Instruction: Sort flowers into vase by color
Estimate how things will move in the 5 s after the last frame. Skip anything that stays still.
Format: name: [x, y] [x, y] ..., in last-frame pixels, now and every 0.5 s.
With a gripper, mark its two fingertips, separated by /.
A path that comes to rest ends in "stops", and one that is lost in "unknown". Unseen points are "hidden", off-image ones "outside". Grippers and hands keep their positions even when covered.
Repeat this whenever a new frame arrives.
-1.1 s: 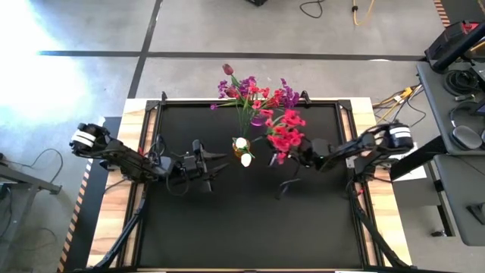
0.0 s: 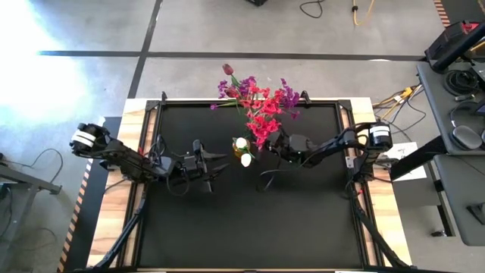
red flower stem: [263, 125] [250, 126] [246, 125] [249, 127] stops
left gripper: [229, 164]/[227, 155] [229, 164]/[227, 155] [230, 164]/[227, 155] [230, 164]/[228, 155] [229, 163]/[227, 156] [226, 162]/[225, 158] [223, 161]/[223, 159] [215, 158]/[215, 157] [208, 156]/[208, 154] [199, 152]/[199, 151] [193, 149]/[193, 147]
right gripper: [258, 140]/[258, 138] [248, 141]/[248, 139] [242, 140]/[242, 138] [244, 145]/[244, 139] [251, 148]/[251, 141] [260, 149]/[260, 144] [270, 151]/[270, 147] [284, 152]/[284, 149] [298, 153]/[298, 151] [306, 154]/[306, 152] [307, 151]/[307, 150]

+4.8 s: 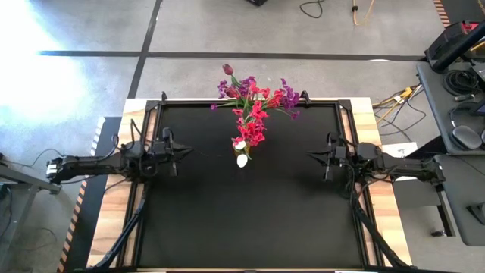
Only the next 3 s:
right gripper: [306, 154]/[306, 152] [308, 147]/[308, 146] [308, 143]/[308, 141] stops

